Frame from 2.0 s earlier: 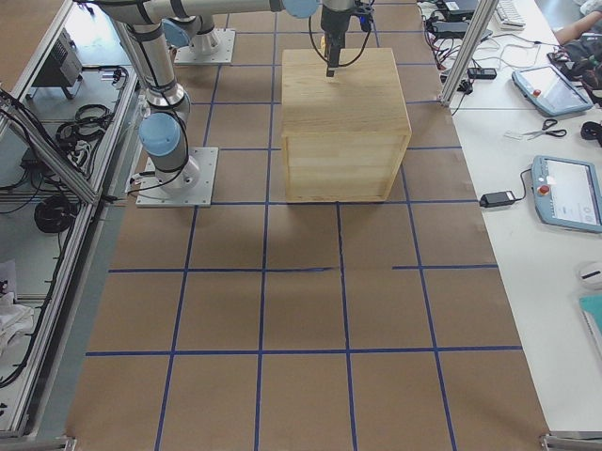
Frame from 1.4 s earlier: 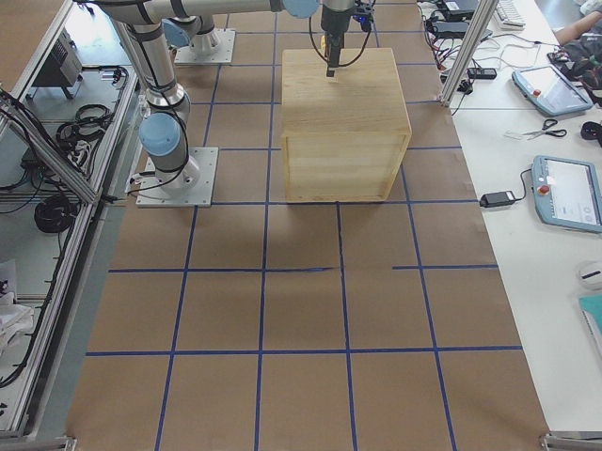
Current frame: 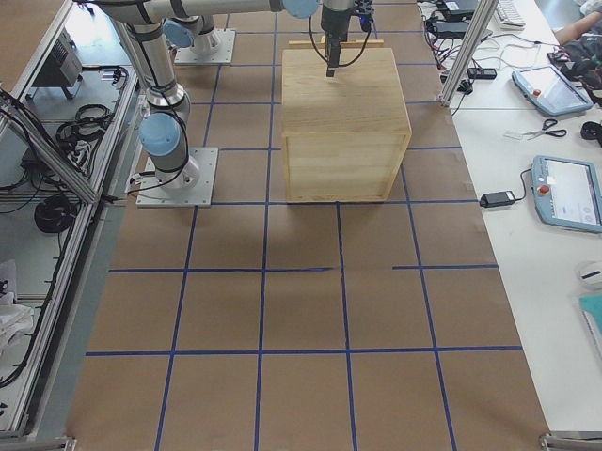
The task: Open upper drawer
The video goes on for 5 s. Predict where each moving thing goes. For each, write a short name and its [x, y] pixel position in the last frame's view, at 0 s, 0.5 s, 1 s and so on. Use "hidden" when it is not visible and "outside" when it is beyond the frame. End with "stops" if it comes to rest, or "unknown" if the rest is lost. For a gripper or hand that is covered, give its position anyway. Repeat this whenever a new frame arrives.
wooden upper drawer: [339, 77] [338, 68] [337, 58] [336, 52] stops

